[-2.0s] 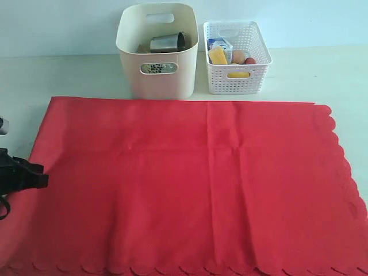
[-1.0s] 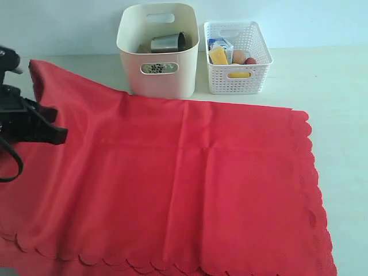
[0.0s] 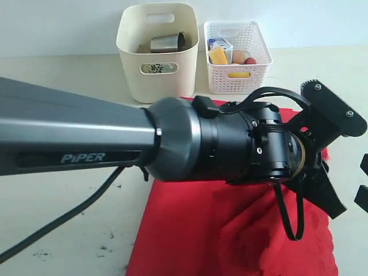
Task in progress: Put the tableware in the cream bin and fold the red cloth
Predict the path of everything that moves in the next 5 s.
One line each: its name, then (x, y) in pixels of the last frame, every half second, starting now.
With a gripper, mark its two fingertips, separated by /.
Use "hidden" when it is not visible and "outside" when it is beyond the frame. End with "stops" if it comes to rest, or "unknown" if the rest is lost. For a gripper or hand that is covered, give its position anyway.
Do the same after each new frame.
red scalloped cloth: (241, 193) (244, 194) (244, 194) (247, 193) (249, 193) (249, 193) (249, 193) (254, 193) (271, 190) (313, 181) (333, 172)
robot's left gripper: (315, 163)/(331, 180) (273, 121)/(308, 153) (191, 162)/(192, 163) (272, 239)/(273, 240) (236, 227)/(236, 228) (25, 151)/(26, 151) (50, 165)/(51, 165) (59, 177)/(59, 177) (64, 183)/(64, 183) (66, 183)/(66, 183) (72, 183)/(72, 183)
robot's right gripper: (366, 161)/(367, 161) (367, 161)/(367, 161) (367, 160)/(367, 160) (367, 160)/(367, 160) (367, 160)/(367, 160) (366, 164)/(366, 164) (321, 166)/(321, 166) (236, 191)/(236, 190) (266, 192)/(267, 192) (365, 181)/(366, 181) (353, 172)/(353, 172)

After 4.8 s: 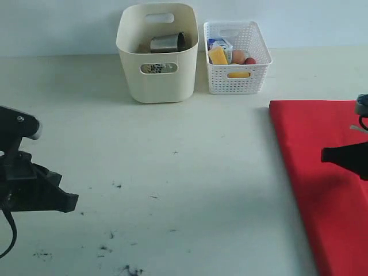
red scalloped cloth: (332, 175) (335, 168) (318, 126) (318, 122) (316, 112) (316, 112) (318, 107) (320, 98) stops
robot's left gripper: (71, 183)/(71, 183) (71, 187)/(72, 187) (73, 188)/(74, 189) (73, 189)/(74, 189) (73, 189)/(74, 189) (73, 189)/(74, 189) (73, 189)/(74, 189) (73, 188)/(74, 189) (72, 154)/(73, 154) outside outside
robot's right gripper: (359, 169)/(359, 169) (354, 150)/(354, 150) (345, 88)/(346, 88) (365, 106)/(366, 106) (349, 72)/(349, 72) (360, 114)/(361, 114) (361, 109)/(361, 109) (355, 98)/(355, 98) outside outside outside

